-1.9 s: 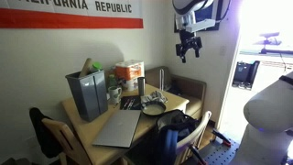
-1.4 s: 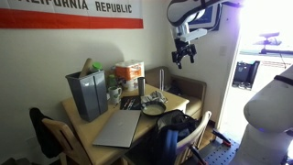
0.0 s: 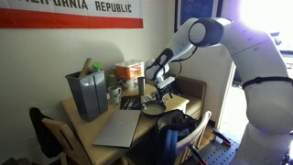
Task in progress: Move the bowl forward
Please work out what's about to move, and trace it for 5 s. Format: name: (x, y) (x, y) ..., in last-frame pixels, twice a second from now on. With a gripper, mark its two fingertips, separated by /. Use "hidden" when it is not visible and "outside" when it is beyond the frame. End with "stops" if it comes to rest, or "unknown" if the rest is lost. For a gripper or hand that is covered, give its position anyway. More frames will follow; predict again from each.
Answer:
dark bowl with pale interior: (153, 109) (153, 109) (155, 108) (155, 108) (155, 108) (155, 108) (155, 108) (153, 107) (152, 106) (151, 105) (149, 105)
gripper: (171, 99)/(164, 104) (171, 104)/(163, 110) (170, 105)/(165, 108) (166, 101)/(166, 101) (168, 96)/(165, 98) (168, 102)/(160, 106) (166, 106)/(157, 109) (165, 106)/(159, 109) (162, 108)/(161, 109) (161, 108)/(160, 108) (159, 105)/(158, 106)

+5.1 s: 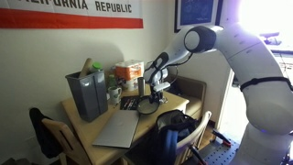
dark bowl with pale interior: (148, 105) (148, 108) (154, 107) (161, 108) (168, 110) (172, 114) (176, 118) (177, 121) hidden hidden hidden
gripper: (158, 104)/(157, 105) (158, 105)/(157, 105) (163, 106)/(163, 106) (170, 106)/(169, 106) (179, 110)/(179, 110) (187, 114)/(187, 114) (193, 116)/(193, 116) (194, 117)/(193, 117) (192, 118)/(188, 119) (188, 114)/(179, 117) (178, 107)/(170, 111)

